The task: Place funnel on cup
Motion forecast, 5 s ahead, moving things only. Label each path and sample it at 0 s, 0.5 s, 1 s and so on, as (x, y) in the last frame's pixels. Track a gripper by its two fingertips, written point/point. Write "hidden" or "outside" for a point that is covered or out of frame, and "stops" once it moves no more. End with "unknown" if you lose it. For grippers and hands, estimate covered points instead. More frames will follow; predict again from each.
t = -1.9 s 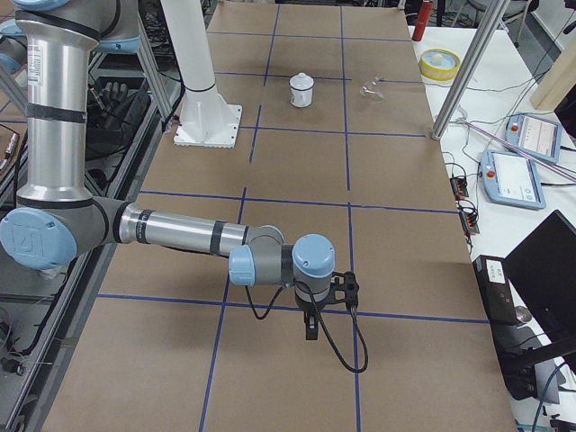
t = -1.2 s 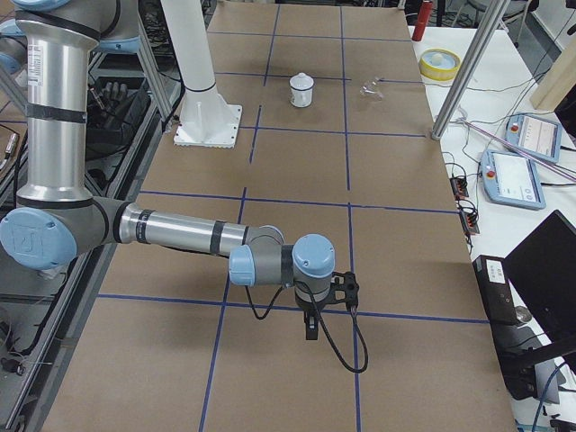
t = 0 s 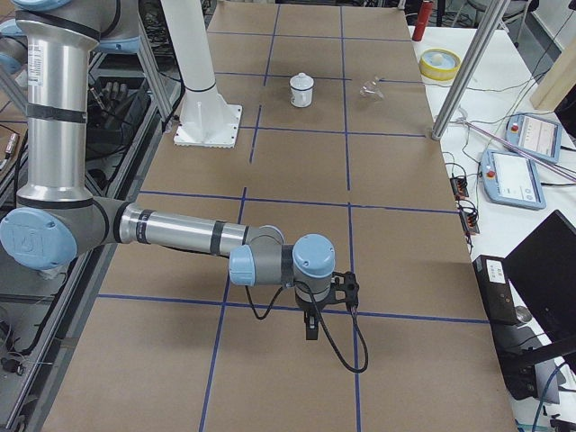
white cup lid: (301, 80) (301, 80) (301, 80) (301, 80) (301, 80) (301, 80) (301, 80) (302, 78) (303, 75) (303, 70) (301, 43)
robot's left gripper: outside/(346, 2) (330, 32)/(330, 39) (311, 57)/(313, 65) (303, 67)/(305, 77) (301, 74)/(302, 82) (301, 76)/(302, 83) (301, 77)/(302, 83) (301, 78)/(302, 83) (301, 79)/(302, 83) (303, 67)/(304, 71) (301, 41)/(300, 45)

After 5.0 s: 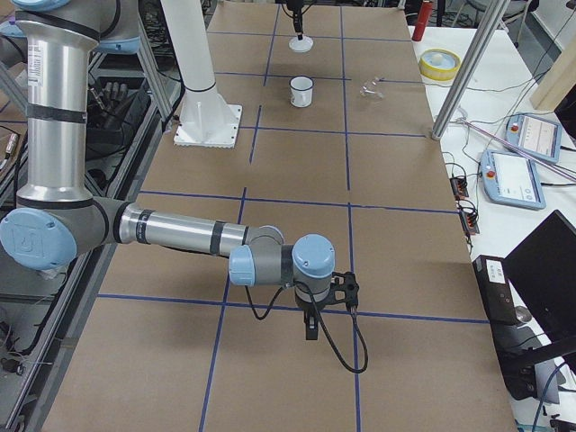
white cup lid: (301, 43) (298, 61) (295, 74) (292, 78) stops
robot's left gripper: (301, 41)/(300, 45) (299, 60)/(299, 63) (294, 74)/(294, 78) (292, 77)/(291, 80) (294, 75)/(294, 81) (308, 61)/(310, 68) (332, 67)/(342, 65) (353, 87)/(367, 81) (361, 92)/(374, 86) (371, 85)/(381, 80) (372, 85)/(381, 80)

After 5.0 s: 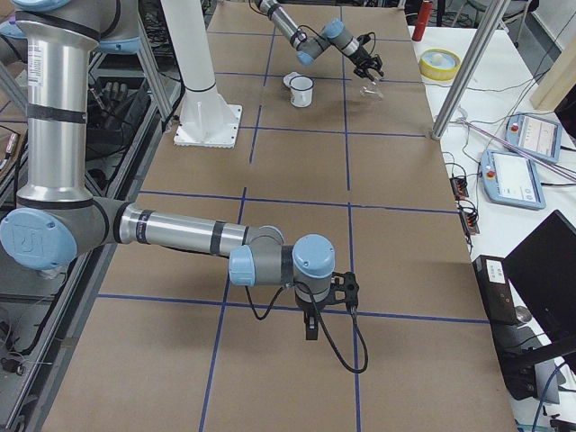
clear funnel: (371, 89) (369, 81) (367, 73) (352, 64) (323, 52) (308, 61) (304, 69) (301, 75) stops
robot's left gripper: (372, 85)/(381, 80) (377, 83)/(378, 82) (378, 73)/(379, 73) (363, 59)/(364, 59) (333, 56)/(334, 56) (315, 72)/(315, 73) (309, 88)/(310, 89) (306, 91)/(306, 92) (304, 92)/(304, 92) (303, 89)/(305, 95) (311, 65)/(312, 75)

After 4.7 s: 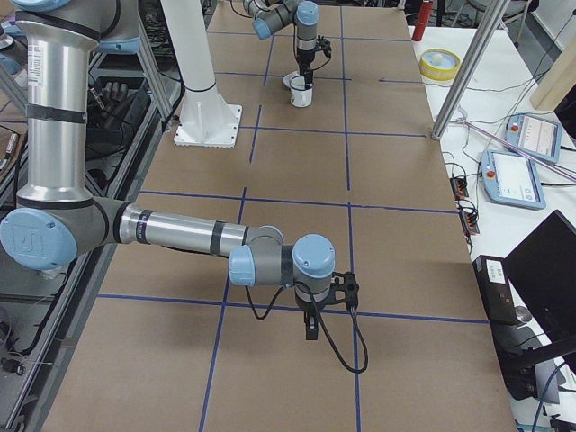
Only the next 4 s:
robot's left gripper: (302, 81)/(306, 92) (321, 49)/(320, 58) (332, 8)/(327, 17) outside/(317, 1) outside/(311, 1) stops

